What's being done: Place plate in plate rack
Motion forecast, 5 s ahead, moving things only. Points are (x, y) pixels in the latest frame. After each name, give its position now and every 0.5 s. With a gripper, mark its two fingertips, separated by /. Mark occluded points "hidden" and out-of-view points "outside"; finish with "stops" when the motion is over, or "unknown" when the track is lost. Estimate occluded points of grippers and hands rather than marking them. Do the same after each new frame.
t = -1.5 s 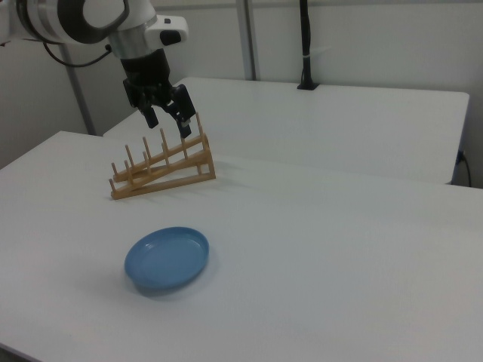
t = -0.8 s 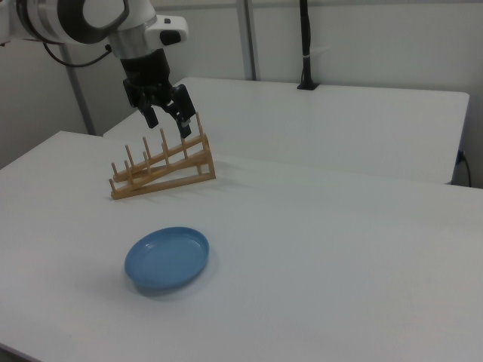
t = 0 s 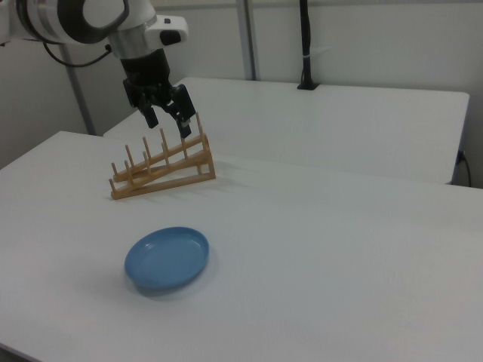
blue plate: (167, 258) (167, 258) (167, 258) (167, 258) (167, 258) (167, 258) (168, 252) (173, 235) (178, 217) (179, 178) (177, 124)
gripper: (187, 136)/(157, 127) (187, 136)/(157, 127) (187, 136)/(157, 127) (185, 143)/(147, 140) (200, 197)/(160, 197) (228, 240)/(190, 240) (224, 260)/(192, 258) (213, 262)/(205, 261) (214, 239)/(213, 239) (210, 171)/(210, 171) (198, 109)/(198, 109)

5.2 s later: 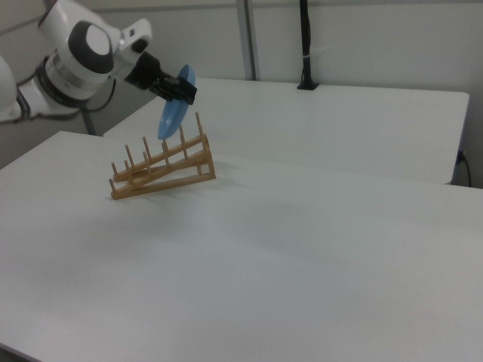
blue plate: (177, 102) (174, 104) (171, 106) (167, 100) (161, 88) (159, 85) (162, 94) (165, 104) (168, 112) stops
gripper: (197, 103)/(197, 103) (192, 104)/(192, 104) (188, 94)/(188, 94) (182, 84)/(182, 84) (174, 71)/(174, 71) (166, 55)/(166, 55) (168, 65)/(168, 65) (172, 81)/(172, 81) (173, 88)/(173, 88) (175, 92)/(175, 92) (176, 80)/(172, 84)

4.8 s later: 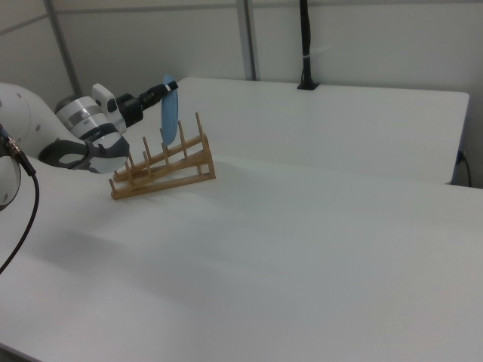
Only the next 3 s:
blue plate: (170, 110) (172, 118) (173, 125) (174, 130) stops
gripper: (176, 85)/(174, 86) (177, 79)/(167, 89) (160, 67)/(149, 71) (145, 61)/(133, 54) (116, 78)/(107, 66) (98, 105)/(83, 93) (126, 124)/(100, 112)

